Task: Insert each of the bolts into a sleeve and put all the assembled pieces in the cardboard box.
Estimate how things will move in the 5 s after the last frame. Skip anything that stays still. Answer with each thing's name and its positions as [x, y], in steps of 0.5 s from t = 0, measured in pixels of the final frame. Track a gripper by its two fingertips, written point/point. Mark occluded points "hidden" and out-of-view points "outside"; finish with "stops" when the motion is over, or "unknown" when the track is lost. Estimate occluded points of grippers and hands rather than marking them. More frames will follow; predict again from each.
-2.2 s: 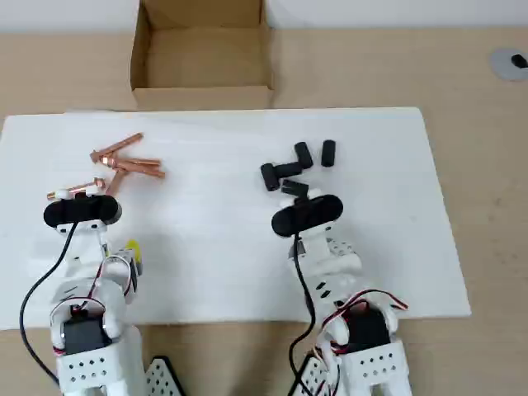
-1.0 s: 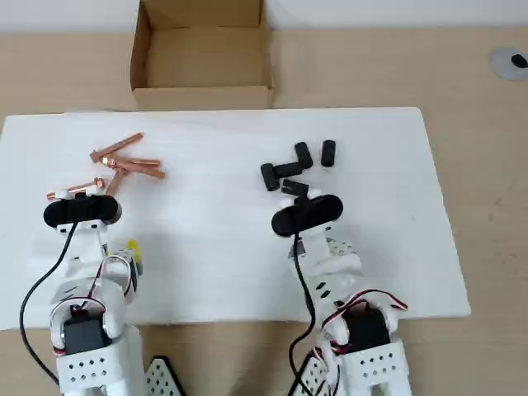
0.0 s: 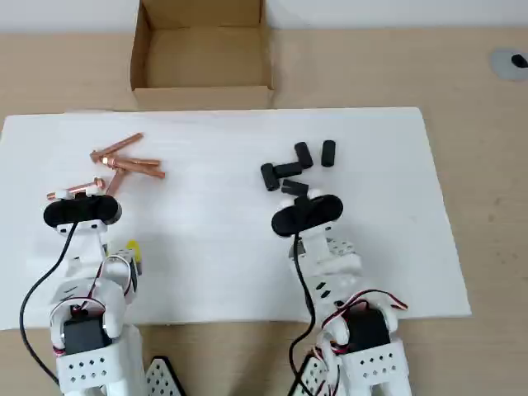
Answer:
left gripper: [106, 245]/[132, 240] [106, 245]/[132, 240] [106, 245]/[132, 240] [106, 245]/[132, 240] [98, 235]/[127, 229] [93, 211]/[122, 203] [97, 200]/[127, 192] [104, 200]/[134, 192] [100, 198]/[130, 190] [89, 195]/[119, 187] [79, 191]/[108, 184]
right gripper: [302, 233]/[315, 229] [302, 233]/[315, 229] [302, 233]/[315, 229] [301, 233]/[314, 229] [313, 229]/[326, 226] [326, 223]/[342, 219] [325, 208]/[343, 202] [320, 187]/[337, 180] [309, 180]/[325, 170] [296, 180]/[310, 168] [282, 181]/[295, 167]

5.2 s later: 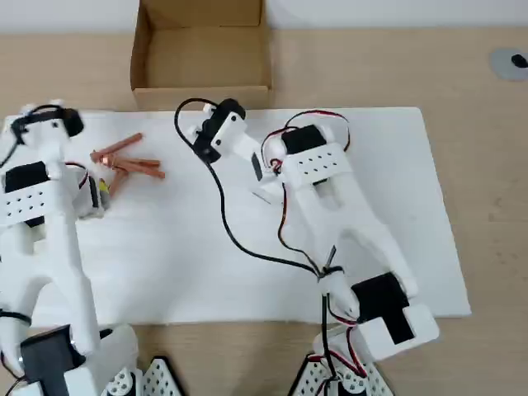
copper bolt: [111, 190] [111, 190] [112, 189] [114, 187] [114, 186] [112, 185] [108, 184] [104, 183] [103, 188] [103, 193] [106, 200]
left gripper: [74, 190]/[104, 182] [90, 184]/[119, 186] [104, 171]/[132, 174] [113, 162]/[137, 164] [117, 165]/[137, 167] [114, 167]/[131, 170] [107, 167]/[122, 169] [100, 167]/[113, 168] [98, 178]/[111, 176] [97, 191]/[111, 186] [101, 197]/[114, 193]
right gripper: [276, 181]/[289, 166] [276, 181]/[289, 166] [276, 181]/[289, 166] [280, 180]/[292, 164] [285, 179]/[297, 163] [286, 180]/[298, 164] [285, 184]/[296, 167] [284, 187]/[294, 170] [294, 185]/[305, 167] [308, 181]/[319, 163] [286, 173]/[299, 158]

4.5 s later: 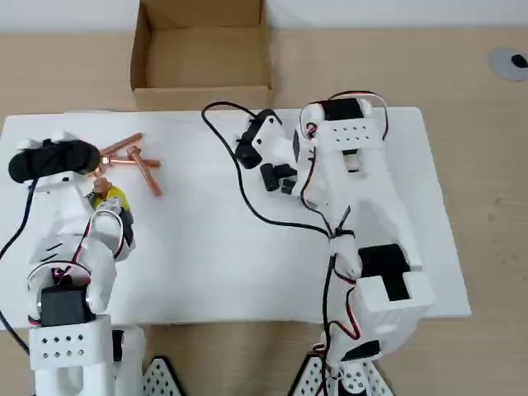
copper bolt: [103, 193] [106, 200] [106, 200] [106, 200] [106, 200] [118, 198] [132, 196] [134, 196] [132, 196] [130, 196] [173, 203]
black sleeve: [295, 188] hidden hidden hidden hidden hidden hidden hidden hidden [182, 219] [183, 223]
left gripper: [97, 191]/[111, 186] [101, 197]/[114, 193] [101, 197]/[114, 193] [101, 197]/[114, 193] [101, 197]/[114, 193] [112, 195]/[125, 191] [125, 191]/[140, 189] [122, 189]/[138, 185] [115, 186]/[133, 181] [107, 184]/[127, 177] [151, 181]/[176, 181]
right gripper: [308, 181]/[319, 163] [286, 173]/[299, 158] [288, 178]/[301, 162] [291, 192]/[300, 176] [292, 195]/[299, 181] [293, 177]/[303, 166] [295, 155]/[309, 147] [261, 172]/[275, 162] [218, 199]/[232, 187] [175, 226]/[188, 211] [177, 229]/[190, 212]

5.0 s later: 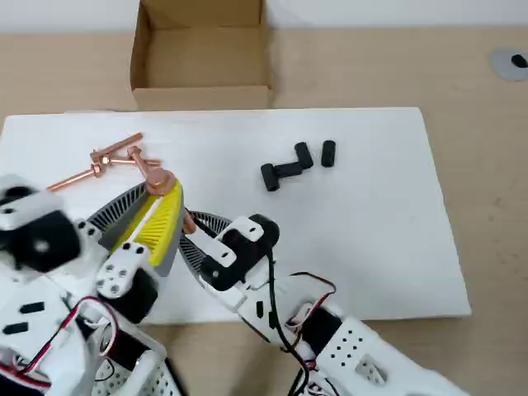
copper bolt: [173, 203] [176, 198] [167, 181] [169, 179] [170, 177] [173, 177] [179, 184] [182, 189] [189, 200] [191, 207] [203, 205]
black sleeve: [183, 223] [190, 212] [190, 211] [190, 211] [190, 212] [191, 212] [192, 213] [193, 214] [193, 214] hidden [206, 213]
left gripper: [151, 181]/[176, 181] [157, 180]/[177, 181] [144, 163]/[167, 159] [147, 161]/[169, 157] [150, 158]/[171, 156] [154, 157]/[174, 156] [159, 164]/[179, 164] [163, 170]/[183, 170] [176, 183]/[204, 185] [168, 185]/[208, 189] [143, 169]/[190, 167]
right gripper: [177, 229]/[190, 212] [183, 221]/[196, 205] [182, 219]/[196, 204] [183, 220]/[197, 204] [183, 220]/[197, 204] [183, 221]/[197, 205] [185, 222]/[198, 205] [186, 223]/[199, 206] [185, 223]/[199, 206] [184, 221]/[198, 205] [196, 215]/[211, 200]

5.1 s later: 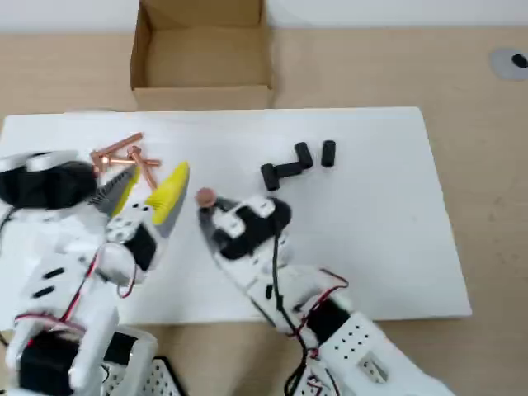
copper bolt: [206, 205] [216, 103] hidden hidden hidden hidden [252, 64] stops
copper bolt: [116, 147] [116, 147] [116, 147] [116, 147] [116, 147] [116, 147] [116, 147] [116, 147] [116, 147] [116, 131] [115, 110]
black sleeve: [206, 213] hidden hidden hidden hidden hidden [249, 77] stops
left gripper: [138, 165]/[186, 162] [74, 170]/[118, 150] [93, 200]/[132, 182] [93, 200]/[132, 182] [93, 200]/[132, 182] [89, 200]/[126, 180] [75, 165]/[110, 144] [66, 167]/[96, 196] [75, 174]/[101, 205] [70, 165]/[92, 190] [61, 152]/[79, 169]
right gripper: [199, 214]/[214, 199] [210, 116]/[224, 107] [218, 43]/[233, 37] [226, 56]/[241, 50] [224, 49]/[257, 27] [244, 24]/[278, 11] [299, 69]/[331, 55] [318, 180]/[343, 159] [313, 217]/[337, 196] [304, 223]/[327, 200] [294, 221]/[315, 196]

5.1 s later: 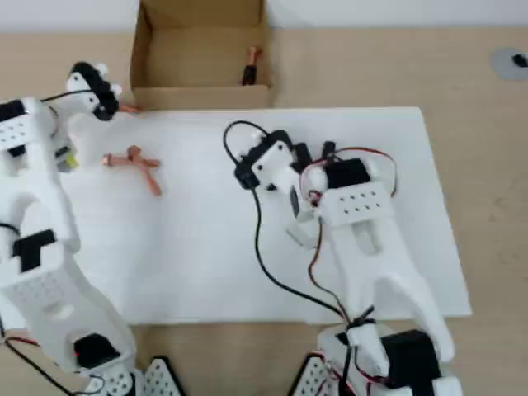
copper bolt: hidden hidden [48, 147] [64, 180] [57, 235] [38, 255] [32, 258] [28, 260] [30, 259] [31, 256] [31, 252]
copper bolt: [115, 106] [121, 102] [128, 97] stops
left gripper: [59, 149]/[76, 165] [49, 142]/[65, 151] [39, 135]/[54, 137] [47, 128]/[63, 132] [57, 125]/[73, 134] [59, 140]/[75, 150] [84, 155]/[103, 154] [104, 168]/[123, 158] [110, 172]/[118, 166] [114, 167]/[123, 161] [115, 162]/[124, 155]
right gripper: [292, 220]/[313, 196] [289, 211]/[309, 186] [285, 201]/[305, 176] [284, 196]/[304, 171] [284, 196]/[304, 172] [282, 196]/[302, 172] [279, 197]/[299, 172] [275, 198]/[295, 172] [269, 200]/[290, 176] stops

